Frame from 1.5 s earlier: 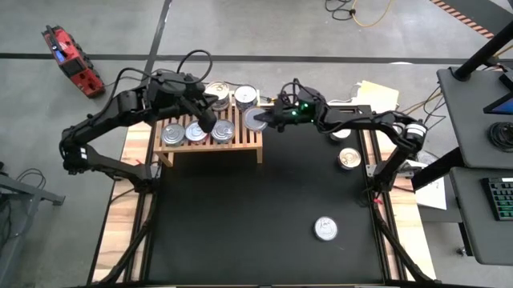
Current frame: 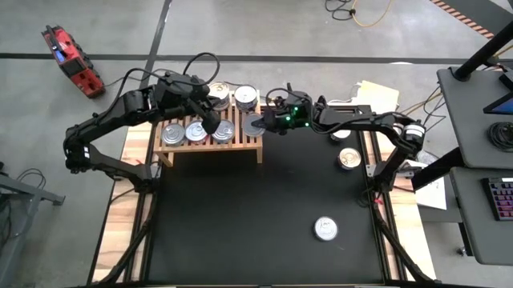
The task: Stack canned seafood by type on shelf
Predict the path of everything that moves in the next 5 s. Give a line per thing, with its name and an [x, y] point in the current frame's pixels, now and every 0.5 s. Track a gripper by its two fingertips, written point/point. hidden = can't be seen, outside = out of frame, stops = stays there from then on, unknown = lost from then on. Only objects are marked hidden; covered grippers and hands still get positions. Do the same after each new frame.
left gripper: [212, 133]/[221, 100] [212, 133]/[221, 100] [212, 133]/[221, 100] [212, 133]/[221, 100] [228, 149]/[244, 124] [236, 149]/[251, 124] [238, 149]/[252, 126] stops
right gripper: [251, 124]/[256, 128] [251, 125]/[256, 129] [251, 126]/[256, 130] [250, 129]/[256, 132] [250, 130]/[256, 133] [249, 130]/[255, 133] [251, 133]/[257, 135] [252, 136]/[257, 135] [253, 138]/[258, 136] stops

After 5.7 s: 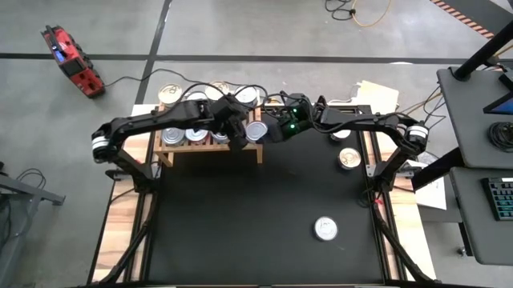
flat silver can: [256, 132] [258, 133] [259, 133] [261, 134] [265, 137] [261, 146] [256, 130] [249, 130] stops
left gripper: [238, 150]/[248, 122] [241, 150]/[251, 123] [243, 151]/[254, 124] [246, 151]/[256, 125] [243, 147]/[253, 120] [237, 142]/[253, 107] [227, 132]/[244, 101] [216, 123]/[240, 86] [219, 125]/[239, 88] [217, 126]/[236, 91] [216, 126]/[235, 92]
right gripper: [256, 142]/[261, 139] [255, 141]/[260, 139] [254, 139]/[260, 140] [252, 138]/[260, 140] [253, 134]/[261, 138] [254, 135]/[260, 140] [251, 118]/[256, 125] [245, 118]/[251, 123] stops

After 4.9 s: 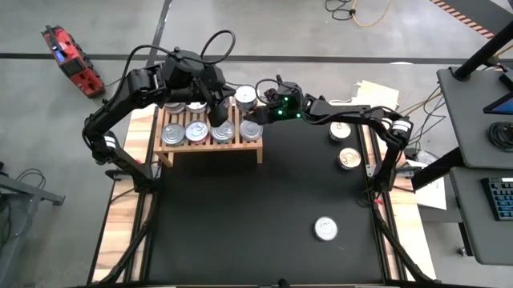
left gripper: [217, 126]/[236, 91] [212, 129]/[230, 96] [206, 134]/[231, 99] [201, 138]/[232, 102] [201, 140]/[231, 103] [201, 141]/[230, 103] [207, 149]/[234, 113] [222, 166]/[246, 137] [233, 186]/[254, 161] [222, 215]/[250, 189] [203, 206]/[237, 186]
right gripper: [243, 117]/[250, 122] [250, 114]/[266, 122] [257, 124]/[274, 137] [264, 134]/[281, 151] [268, 135]/[285, 151] [272, 135]/[288, 151] [283, 144]/[298, 160] [305, 166]/[319, 185] [323, 189]/[336, 209] [324, 215]/[337, 232] [323, 224]/[334, 238]

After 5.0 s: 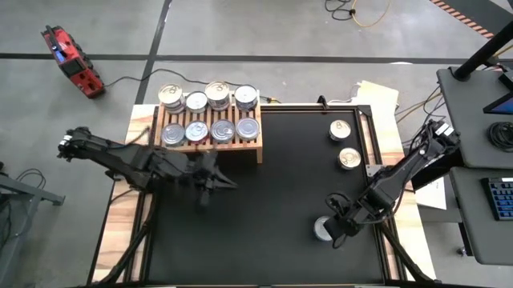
silver can with blue label: [325, 229] [325, 229] [325, 229] [319, 225] [298, 208] [289, 200] [289, 200] [278, 207] [271, 212] stops
left gripper: [203, 206]/[237, 186] [185, 199]/[216, 181] [196, 205]/[218, 185] [200, 208]/[219, 187] [206, 211]/[223, 189] [213, 212]/[235, 190] [214, 214]/[235, 195] [214, 211]/[233, 192] [214, 212]/[233, 195] [234, 224]/[244, 203] [261, 236]/[259, 209]
right gripper: [323, 224]/[334, 238] [319, 225]/[329, 238] [317, 227]/[327, 237] [312, 230]/[321, 233] [295, 211]/[303, 216] [288, 199]/[295, 205] [290, 198]/[295, 203] [282, 201]/[286, 206] [277, 200]/[284, 207] [282, 194]/[294, 209] [290, 190]/[303, 212]

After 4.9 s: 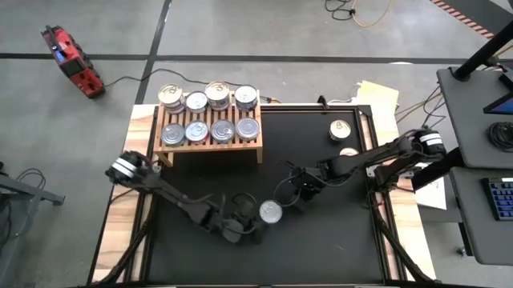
silver can with blue label: [271, 212] [271, 212] [270, 212] [271, 216] [276, 219] [285, 215] [287, 214] [288, 214] [288, 214] [287, 214] [284, 215]
left gripper: [261, 235]/[258, 209] [265, 238]/[265, 210] [265, 229]/[264, 206] [265, 232]/[264, 208] [264, 235]/[264, 209] [263, 236]/[264, 211] [268, 231]/[276, 215] [272, 229]/[285, 217] [273, 227]/[281, 215] stops
right gripper: [289, 190]/[302, 212] [295, 190]/[306, 210] [294, 187]/[304, 206] [287, 192]/[298, 208] [286, 199]/[295, 210] [285, 213]/[295, 211] [292, 205]/[302, 212] stops

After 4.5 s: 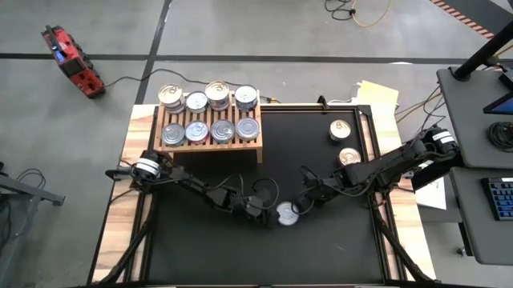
silver can with blue label: [287, 214] [284, 215] [280, 216] [278, 215] [275, 210] [273, 210] [276, 207] [286, 196] [283, 171] [272, 141] [261, 116]
left gripper: [273, 227]/[281, 214] [273, 229]/[279, 215] [273, 231]/[277, 216] [273, 230]/[276, 215] [272, 227]/[275, 214] [269, 228]/[274, 215] [267, 234]/[274, 216] [256, 238]/[270, 221] [240, 237]/[264, 218] [230, 220]/[256, 197] [226, 194]/[247, 169]
right gripper: [292, 202]/[303, 212] [293, 203]/[304, 213] [294, 204]/[304, 214] [289, 204]/[298, 218] [278, 203]/[284, 221] [271, 202]/[277, 217] [274, 201]/[280, 214] [285, 193]/[291, 203] [285, 174]/[291, 178] [275, 147]/[280, 148] [265, 119]/[270, 123]

